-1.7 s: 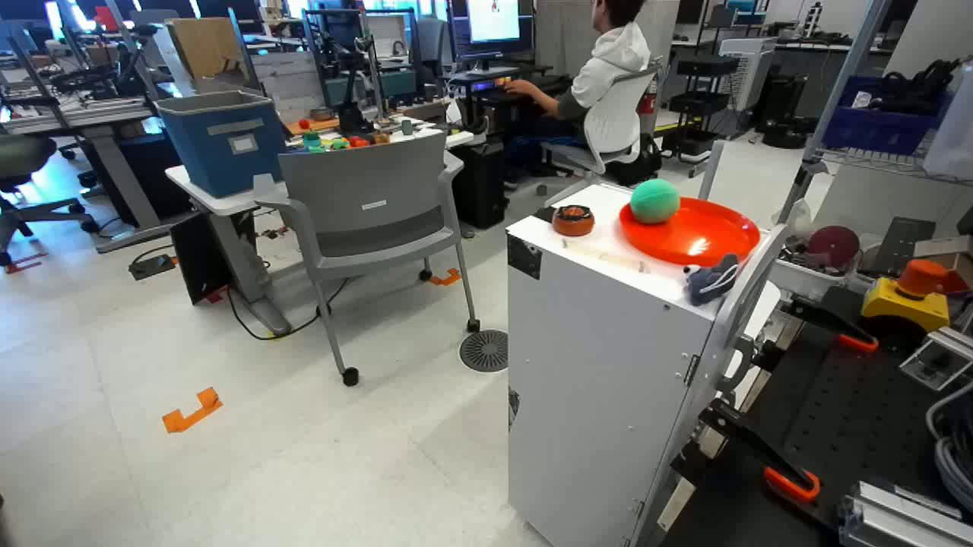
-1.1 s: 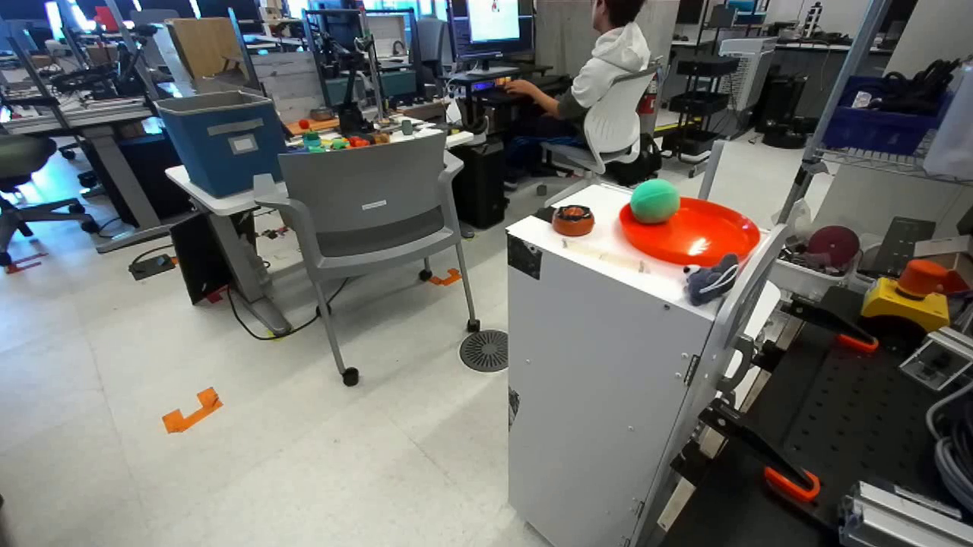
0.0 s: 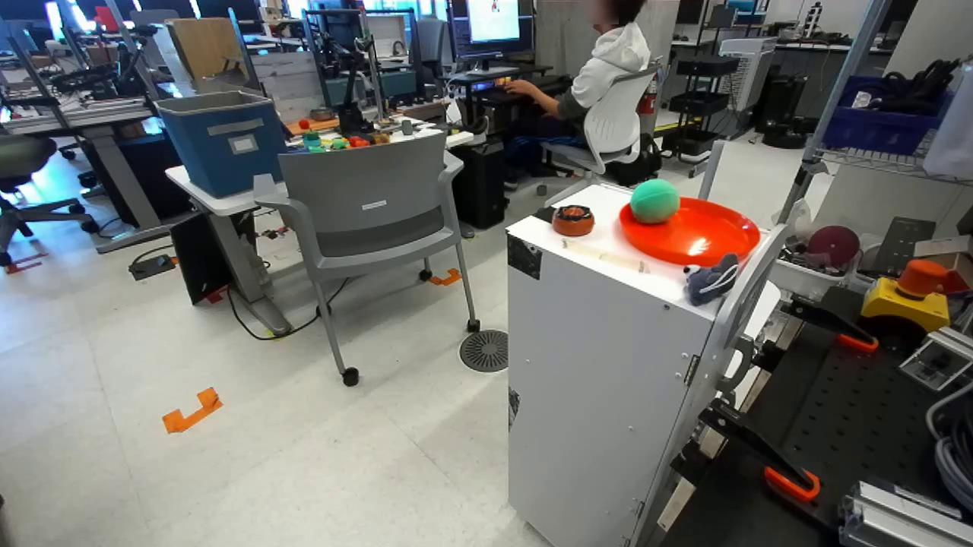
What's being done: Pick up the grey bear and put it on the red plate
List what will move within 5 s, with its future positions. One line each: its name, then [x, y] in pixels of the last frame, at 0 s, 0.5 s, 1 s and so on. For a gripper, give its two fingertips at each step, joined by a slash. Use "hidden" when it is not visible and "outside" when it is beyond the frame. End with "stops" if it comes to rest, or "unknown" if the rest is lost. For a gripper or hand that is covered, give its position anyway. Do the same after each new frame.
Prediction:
gripper: outside outside outside [949, 154]/[907, 126] [924, 147]/[850, 123] [927, 145]/[832, 129] [931, 152]/[839, 141] [962, 161]/[891, 168] [942, 140]/[898, 151] [896, 114]/[859, 121] [894, 113]/[859, 118]

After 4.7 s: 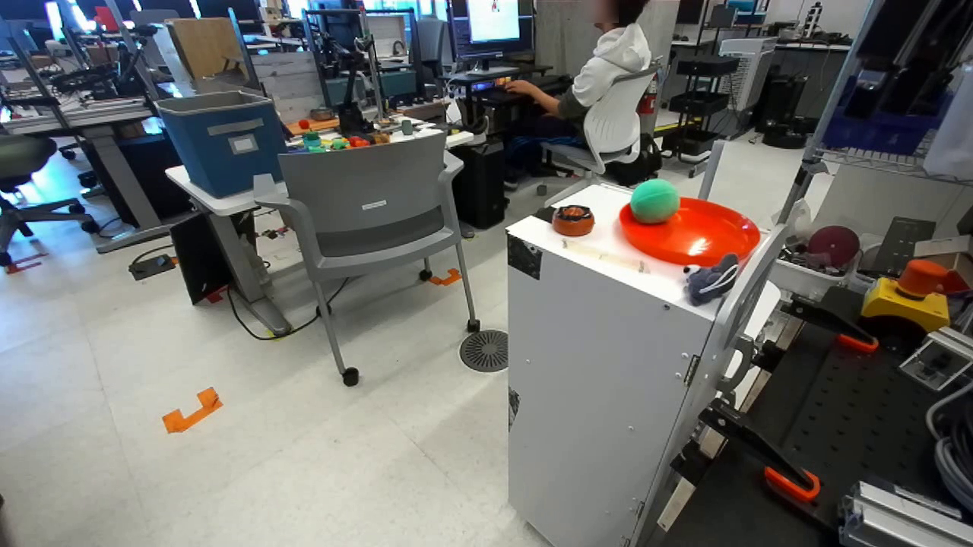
gripper: [894, 113]/[859, 119] [893, 109]/[858, 114] [880, 76]/[841, 75] [857, 59]/[810, 47] [870, 66]/[820, 49] [896, 60]/[838, 67] [916, 50]/[840, 74] [860, 47]/[784, 69] [804, 67]/[733, 77] [788, 77]/[721, 83] [789, 62]/[722, 67]

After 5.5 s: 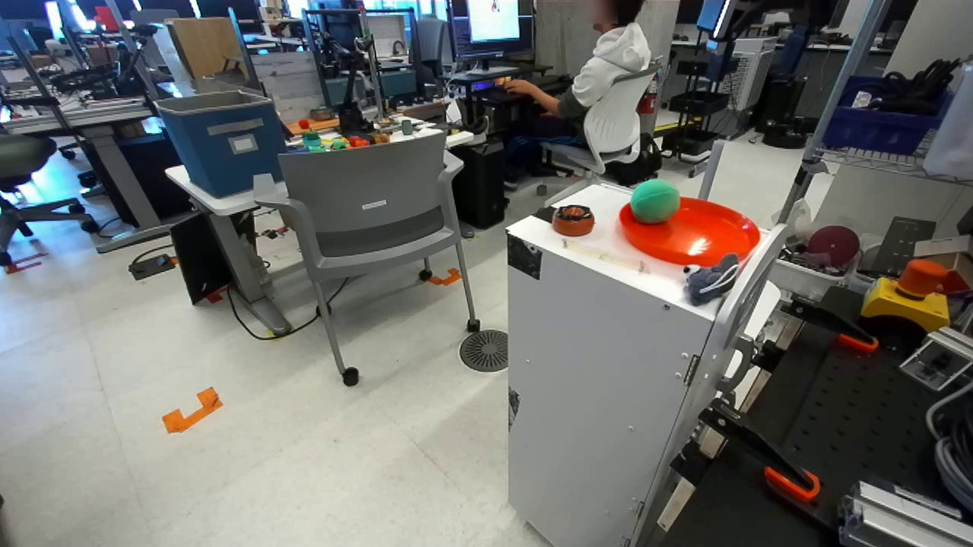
gripper: [782, 72]/[717, 80] [777, 93]/[720, 106] [781, 127]/[734, 137] [784, 132]/[742, 138] [795, 136]/[748, 145] [804, 158]/[756, 177] [803, 176]/[757, 201] [790, 168]/[748, 197] [779, 170]/[738, 199] [772, 182]/[736, 210] [771, 184]/[737, 211]

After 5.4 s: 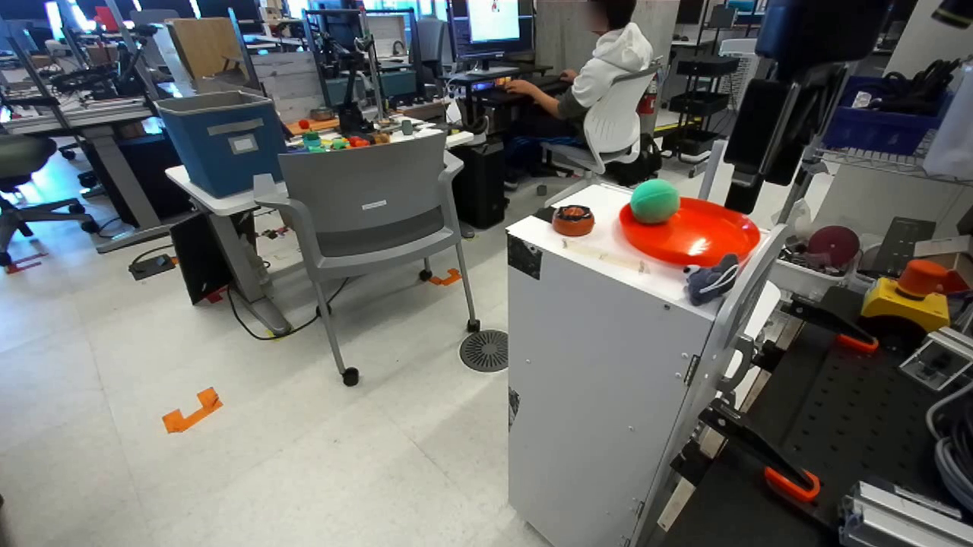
gripper: [775, 183]/[739, 209] [770, 201]/[739, 228] [764, 202]/[733, 228] [762, 191]/[723, 218] [764, 202]/[725, 232] [754, 215]/[718, 244] [749, 214]/[714, 241] [749, 214]/[714, 241] [751, 212]/[719, 243] [753, 215]/[725, 250] [753, 218]/[724, 253]

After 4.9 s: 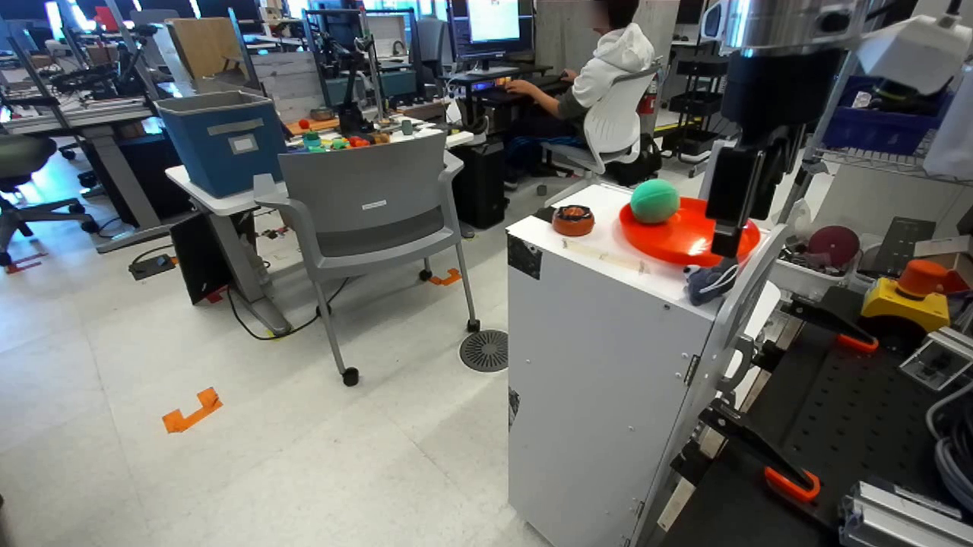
gripper: [753, 218]/[724, 253] [754, 219]/[724, 254] [754, 221]/[724, 255] [753, 222]/[721, 255] [755, 231]/[724, 263] [754, 231]/[722, 263] [745, 226]/[705, 255] [733, 219]/[683, 243] [735, 221]/[684, 246] [736, 237]/[688, 266] [743, 244]/[697, 275]

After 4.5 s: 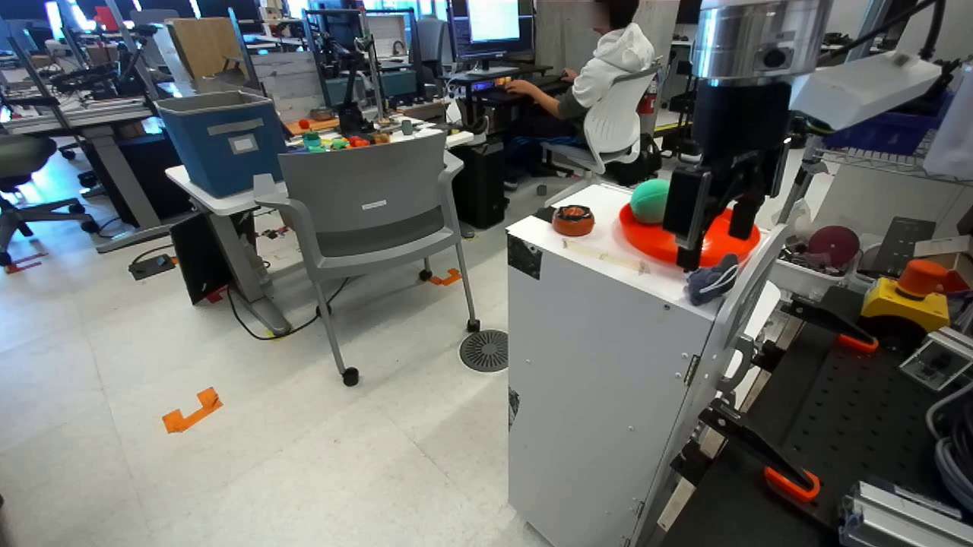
grey plush bear: [710, 281] [710, 281] [710, 281] [708, 282] [706, 283] [704, 284] [702, 284] [700, 276] [697, 268] [693, 249] [695, 206]
gripper: [736, 238]/[688, 267] [744, 244]/[698, 275] [751, 246]/[706, 278] [746, 256]/[712, 280] [731, 269]/[724, 274] [728, 271]/[727, 272] [727, 270]/[727, 271] [726, 262]/[725, 263] [724, 251]/[723, 251] [722, 234]/[721, 234] [726, 190]/[726, 190]

